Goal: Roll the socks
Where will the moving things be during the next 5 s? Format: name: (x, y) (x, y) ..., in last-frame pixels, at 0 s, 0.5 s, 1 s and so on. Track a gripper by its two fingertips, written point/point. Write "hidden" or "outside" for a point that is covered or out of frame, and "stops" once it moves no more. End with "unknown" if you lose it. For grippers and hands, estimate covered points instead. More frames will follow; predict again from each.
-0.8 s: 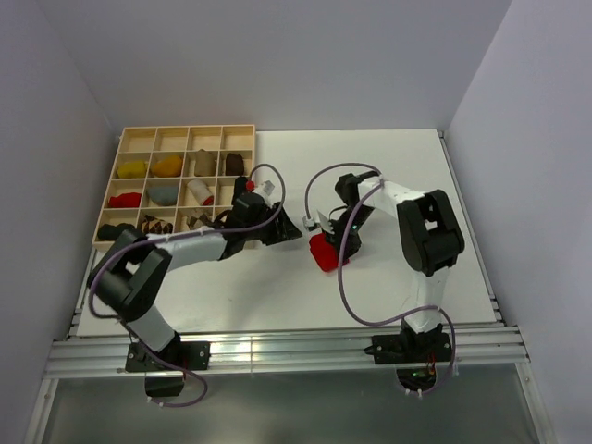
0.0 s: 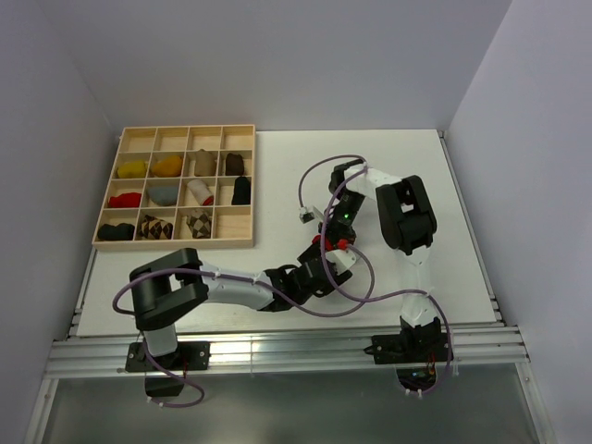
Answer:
robot's left gripper: (320, 252)/(336, 270) (327, 258)/(335, 271) (334, 260)/(334, 260) (334, 260)/(334, 260) (340, 255)/(340, 255) (335, 256)/(335, 256) (333, 256)/(333, 256) (331, 256)/(333, 255) (302, 241)/(310, 238) (304, 232)/(319, 238) (331, 253)/(342, 269)
robot's right gripper: (339, 263)/(338, 262) (339, 263)/(339, 262) (340, 261)/(341, 256) (350, 228)/(354, 221) (363, 236)/(369, 225) (352, 267)/(354, 246) (346, 269)/(344, 248) (341, 259)/(340, 251) (339, 253)/(338, 248) (341, 253)/(341, 250) (343, 256)/(343, 254)

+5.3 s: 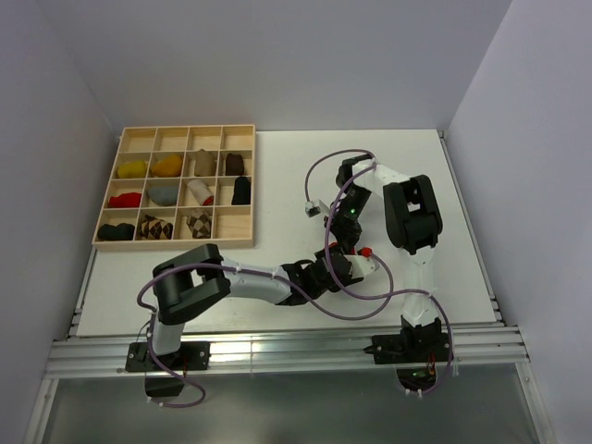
red sock: (341, 252) (341, 252) (341, 251) hidden hidden (330, 238) (277, 183) hidden hidden (242, 223) (242, 223)
robot's left gripper: (336, 252)/(345, 269) (336, 252)/(340, 266) (340, 253)/(341, 257) (343, 252)/(344, 256) (345, 249)/(346, 252) (324, 239)/(326, 241) (274, 187)/(277, 187) (220, 206)/(223, 206) (231, 227)/(233, 227) (243, 225)/(245, 225) (240, 222)/(250, 220)
robot's right gripper: (344, 257)/(343, 254) (344, 257)/(344, 254) (347, 256)/(347, 254) (350, 255)/(350, 247) (361, 215)/(368, 207) (372, 200)/(382, 193) (372, 199)/(383, 192) (373, 197)/(385, 190) (374, 205)/(386, 197) (375, 210)/(387, 202) (376, 211)/(388, 203)

